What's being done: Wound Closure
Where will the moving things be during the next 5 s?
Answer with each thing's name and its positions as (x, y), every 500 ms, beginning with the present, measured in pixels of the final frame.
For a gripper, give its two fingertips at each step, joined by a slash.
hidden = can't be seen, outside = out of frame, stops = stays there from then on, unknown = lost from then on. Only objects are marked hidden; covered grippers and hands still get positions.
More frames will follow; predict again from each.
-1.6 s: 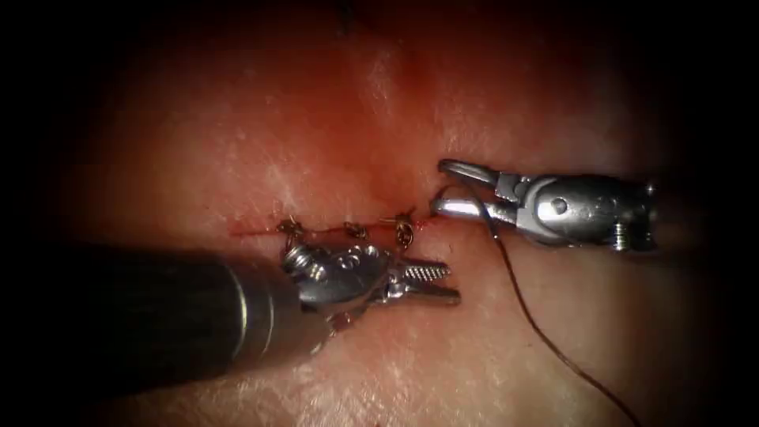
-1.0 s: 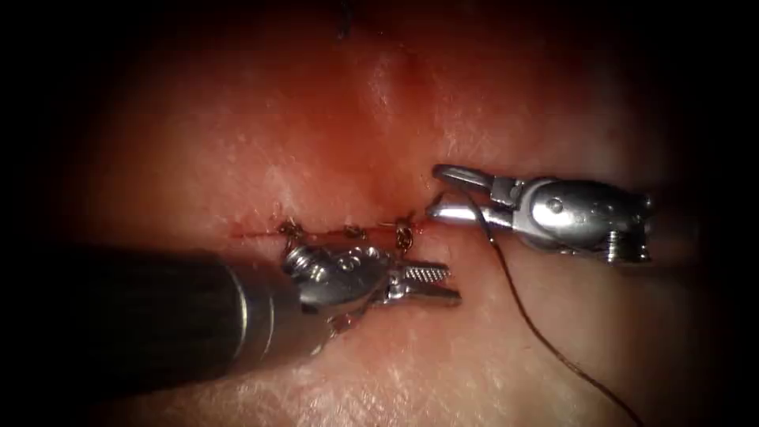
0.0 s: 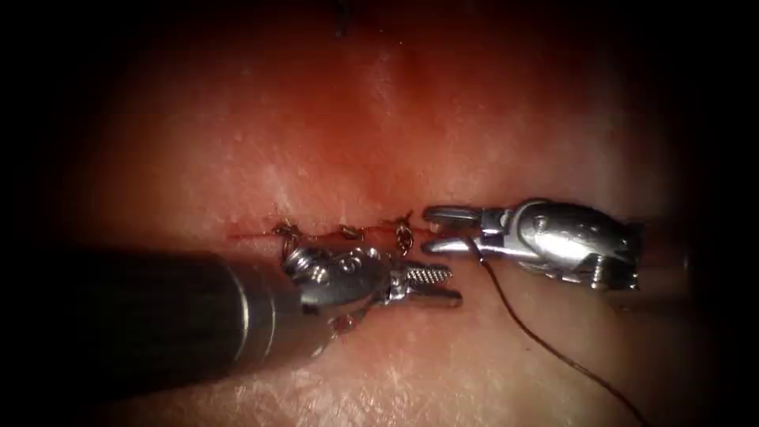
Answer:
curved suture needle: (446, 234) (471, 202) (496, 170) (498, 162) (502, 154) (502, 152) (507, 149) (518, 141) (519, 138) (519, 136) (519, 132)
dark suture thread: (567, 359) (590, 324) (613, 289) (617, 281) (624, 273) (623, 272) (624, 271) (637, 243) stops
right gripper: (423, 215)/(422, 247) (445, 181)/(444, 212) (467, 148)/(466, 178) (466, 140)/(465, 169) (468, 130)/(466, 160) (469, 128)/(468, 156) (476, 124)/(473, 153) (488, 114)/(484, 146) (488, 110)/(485, 141) (489, 106)/(486, 137) (491, 101)/(487, 132)

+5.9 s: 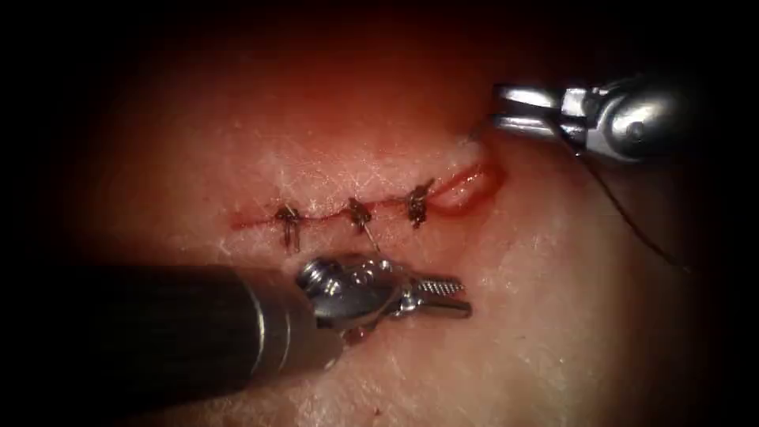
curved suture needle: (518, 121) (513, 113) (508, 104) (501, 97) (484, 94) (473, 95) (468, 100) (465, 110) (468, 133) (467, 167) (460, 213)
dark suture thread: (644, 238) (643, 210) (641, 181) (640, 158) hidden hidden hidden (629, 408) (629, 366) (622, 264) (605, 89)
right gripper: (495, 91)/(490, 121) (492, 80)/(488, 110) (490, 69)/(486, 98) (487, 59)/(483, 86) (477, 49)/(474, 72) (466, 44)/(465, 63) (455, 46)/(456, 65) (450, 54)/(452, 71) (448, 79)/(449, 96) (442, 113)/(446, 139) (431, 152)/(445, 200)

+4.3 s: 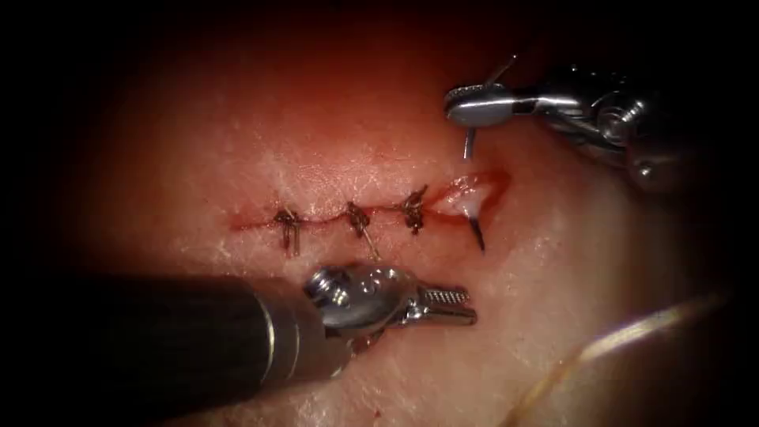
curved suture needle: (470, 148) (463, 195) (460, 206) (460, 196) (459, 210) (458, 236) (459, 239) (460, 237) (461, 234) (460, 238) (452, 265)
dark suture thread: (629, 334) (612, 159) (564, 78) (545, 192) (534, 247) (464, 198) (283, 134) (296, 125) (309, 115) (338, 104) (427, 91)
left gripper: (467, 295)/(477, 318) (467, 296)/(476, 319) (467, 297)/(476, 319) (468, 297)/(476, 319) (469, 299)/(477, 320) (465, 299)/(474, 322) (449, 287)/(459, 324) (467, 271)/(470, 323) (484, 254)/(482, 323) (500, 249)/(493, 326) (508, 289)/(505, 343)
right gripper: (447, 97)/(447, 114) (435, 136)/(445, 176) (442, 127)/(455, 183) (457, 95)/(462, 130) (459, 103)/(459, 122) (457, 128)/(461, 157) (473, 135)/(487, 192) (495, 138)/(509, 196) (517, 141)/(531, 200) (537, 142)/(549, 201) (545, 134)/(554, 191)

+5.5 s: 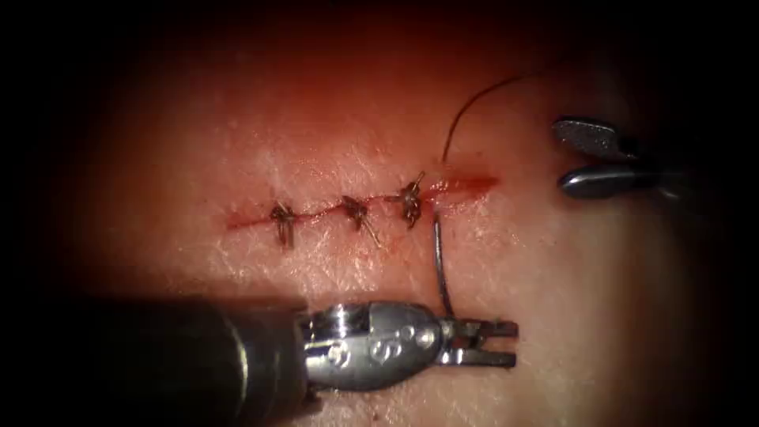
curved suture needle: (444, 292) (462, 253) (477, 213) (492, 216) (496, 223) (499, 227) (502, 230) (522, 228) (577, 174) (564, 149) (533, 136)
dark suture thread: (516, 78) (475, 69) (365, 57) (302, 54) (302, 55) (305, 55) (306, 55) (327, 64) (431, 75) (456, 81) (456, 87)
left gripper: (517, 329)/(516, 359) (544, 303)/(540, 337) (563, 282)/(565, 325) (573, 291)/(580, 342) (575, 298)/(581, 352) (577, 303)/(583, 357) (579, 306)/(585, 362) (565, 293)/(525, 414) (504, 266)/(464, 399) (481, 231)/(459, 320) (470, 196)/(466, 231)
right gripper: (554, 127)/(560, 181) (534, 190)/(543, 235) (535, 196)/(550, 233) (524, 169)/(539, 200) (493, 179)/(507, 211) (467, 203)/(482, 232) (463, 213)/(473, 230) (487, 177)/(496, 193) (558, 67)/(568, 90) (555, 42)/(561, 66) (530, 42)/(531, 65)

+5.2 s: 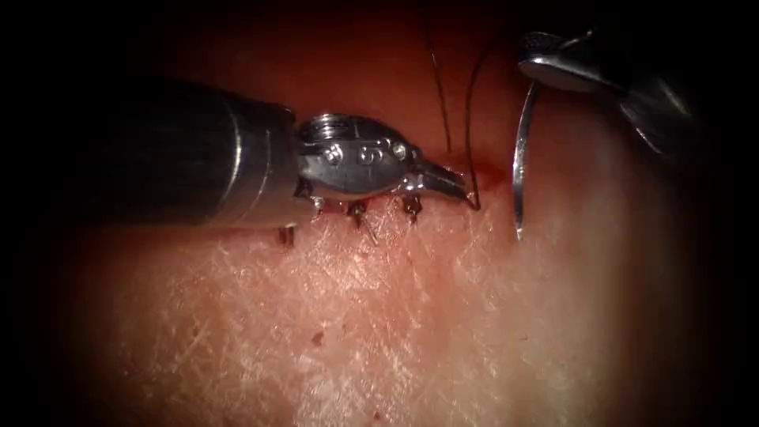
curved suture needle: (521, 130) (512, 121) (486, 123) (459, 140) (450, 155) (449, 171) (448, 178) (449, 174) (453, 174) (455, 172) (456, 158)
dark suture thread: (457, 89) (453, 95) (435, 95) (415, 86) (407, 83) (409, 83) (402, 84) (390, 87) (384, 91) (382, 87) (385, 76)
left gripper: (466, 181)/(468, 196) (449, 170)/(450, 180) (432, 172)/(433, 181) (428, 173)/(429, 182) (429, 171)/(429, 180) (432, 168)/(432, 178) (426, 172)/(424, 182) (420, 204)/(417, 216) (455, 235)/(452, 250) (468, 257)/(466, 272) (459, 268)/(457, 282)
right gripper: (521, 43)/(519, 65) (514, 42)/(509, 60) (491, 38)/(479, 59) (451, 57)/(442, 81) (434, 78)/(427, 103) (432, 101)/(428, 128) (429, 112)/(426, 140) (430, 109)/(427, 136) (435, 111)/(432, 138) (436, 107)/(433, 133) (438, 88)/(436, 113)

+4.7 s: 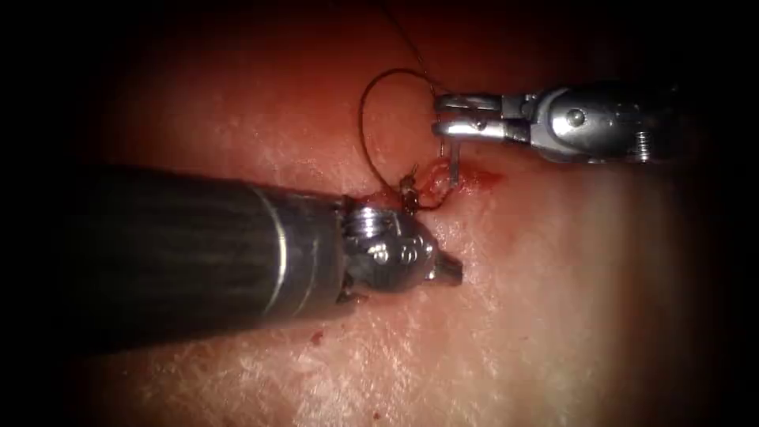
curved suture needle: (455, 168) (457, 152) (454, 161) (452, 170) (449, 179) (449, 174) (449, 169) (450, 165) stops
left gripper: (461, 266)/(460, 281) (458, 269)/(455, 282) (453, 268)/(451, 280) (449, 266)/(447, 278) (445, 264)/(442, 276) (444, 265)/(442, 277) (444, 266)/(441, 277) (449, 272)/(447, 283) (456, 279)/(454, 291) stops
right gripper: (435, 103)/(433, 128) (440, 78)/(438, 103) (436, 85)/(434, 111) (432, 92)/(431, 118) (428, 98)/(428, 126) (425, 98)/(424, 122) (422, 97)/(421, 119) (421, 93)/(421, 114) (421, 87)/(422, 108) stops

